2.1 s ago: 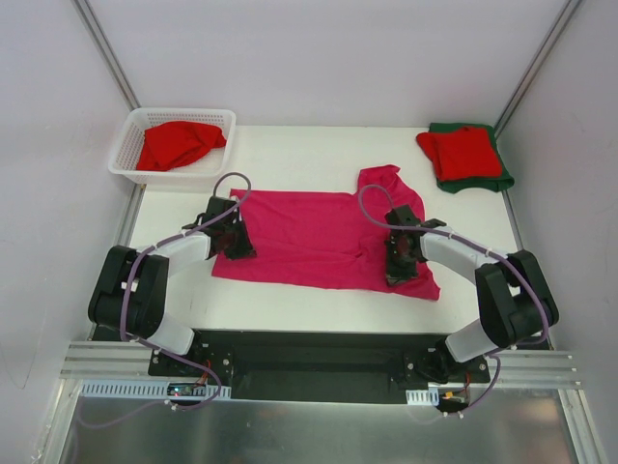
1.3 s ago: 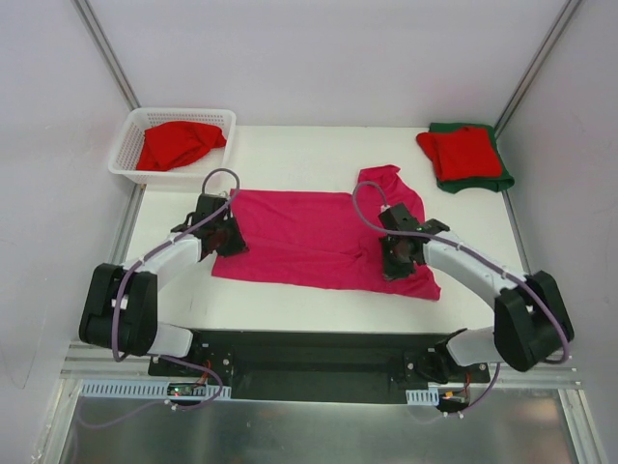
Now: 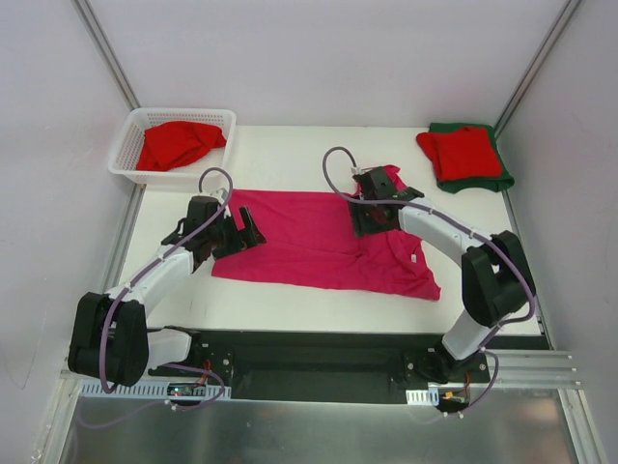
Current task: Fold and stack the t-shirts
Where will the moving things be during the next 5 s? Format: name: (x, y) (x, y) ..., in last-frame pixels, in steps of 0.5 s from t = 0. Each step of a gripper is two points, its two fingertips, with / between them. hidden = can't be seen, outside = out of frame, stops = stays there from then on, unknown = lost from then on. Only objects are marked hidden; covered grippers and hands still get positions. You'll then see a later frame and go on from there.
robot's right gripper: (357, 233)/(374, 230) (361, 238)/(370, 236) (365, 238)/(366, 238) (360, 238)/(360, 238) (356, 231)/(371, 229) (382, 227)/(382, 227) (384, 258)/(384, 258) (388, 252)/(388, 252) (390, 246)/(390, 246) (401, 246)/(401, 246) (399, 234)/(399, 234)

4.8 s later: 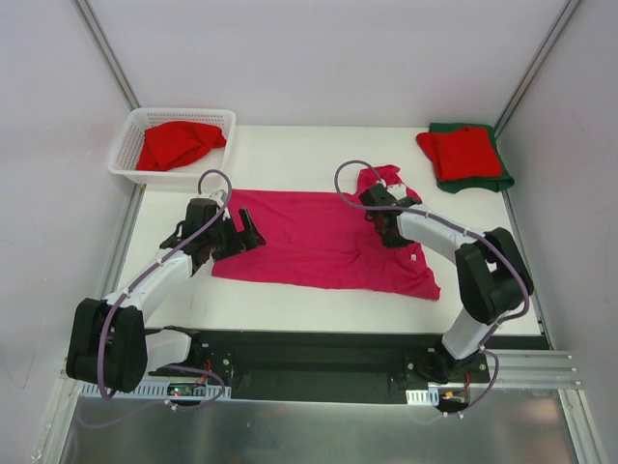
robot's right gripper: (403, 244)/(403, 244) (387, 239)/(387, 239) (390, 247)/(390, 247) (404, 248)/(404, 248) (420, 249)/(420, 249) (413, 235)/(413, 235) (388, 273)/(388, 273) (389, 290)/(389, 290) (407, 268)/(407, 268) (403, 272)/(403, 272) (408, 267)/(408, 267)

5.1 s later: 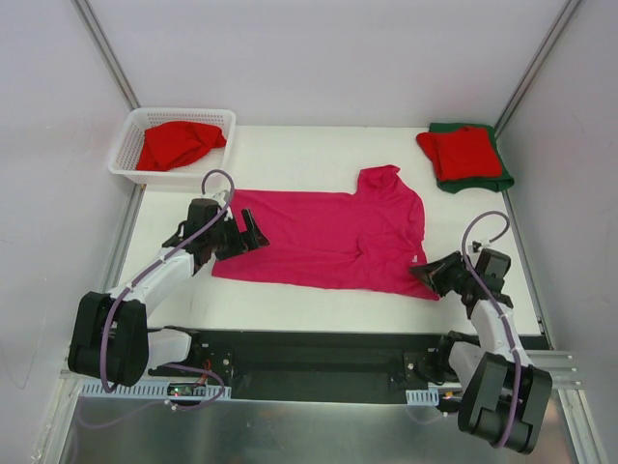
robot's left gripper: (243, 250)/(268, 242) (243, 250)/(268, 242) (243, 251)/(268, 243) (243, 247)/(268, 239) (245, 247)/(269, 240) (246, 246)/(270, 239) (247, 239)/(271, 231) (247, 239)/(271, 232) (244, 239)/(269, 231) (237, 188)/(266, 185) (227, 196)/(256, 195)
robot's right gripper: (410, 268)/(410, 268) (414, 271)/(414, 271) (415, 272)/(415, 272) (430, 245)/(430, 245) (424, 240)/(425, 241) (420, 177)/(438, 193) (391, 163)/(416, 173) (374, 152)/(398, 153) (392, 162)/(422, 162) (384, 183)/(413, 183) (381, 188)/(410, 189)

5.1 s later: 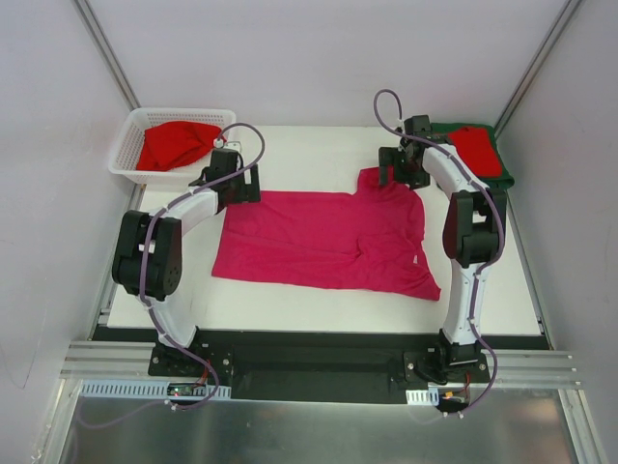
robot's right gripper: (381, 187)/(410, 188) (385, 178)/(411, 180) (384, 171)/(398, 173) (387, 170)/(399, 173) (390, 170)/(403, 172) (393, 170)/(403, 172) (393, 168)/(400, 170) (393, 168)/(400, 170) (396, 168)/(396, 168) stops

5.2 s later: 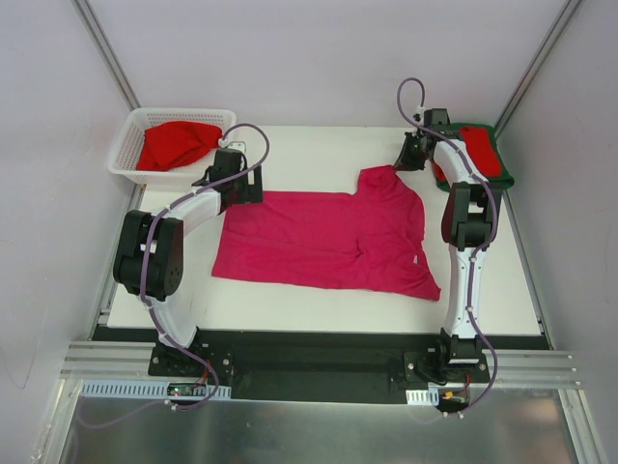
robot's left gripper: (229, 195)/(258, 195) (223, 190)/(250, 192) (222, 193)/(243, 195) (228, 187)/(240, 189) (225, 186)/(237, 189) (235, 193)/(243, 195) (234, 193)/(242, 195) (236, 193)/(244, 196) (233, 190)/(250, 196) (240, 194)/(242, 195) (241, 195)/(241, 195)

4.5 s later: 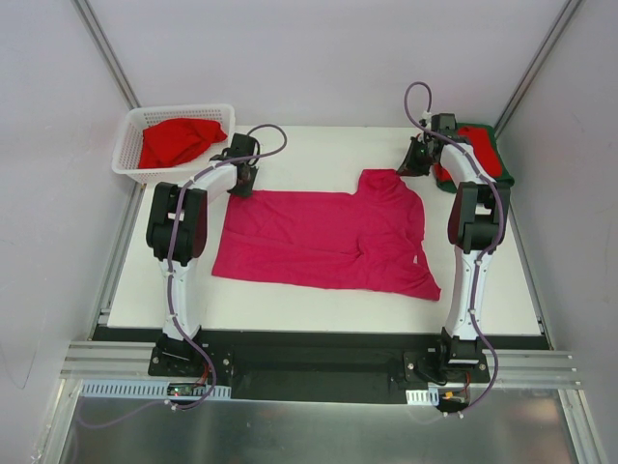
pink t-shirt: (332, 241) (333, 241) (333, 241) (333, 243) (332, 244) (332, 249) (331, 254) (331, 257) stops
robot's left gripper: (240, 194)/(242, 195) (240, 195)/(241, 195) (237, 198)/(238, 198) (237, 194)/(238, 194) (234, 202)/(235, 202) (235, 207)/(235, 207) (230, 207)/(231, 207) (221, 219)/(221, 219) (219, 227)/(219, 227) (221, 232)/(221, 232) (224, 238)/(224, 238)
robot's right gripper: (399, 174)/(399, 174) (402, 175)/(402, 175) (406, 176)/(406, 176) (415, 171)/(415, 171) (422, 183)/(422, 183) (431, 199)/(431, 199) (437, 224)/(437, 224) (438, 236)/(438, 236) (441, 246)/(441, 246) (436, 258)/(436, 258) (427, 274)/(427, 274)

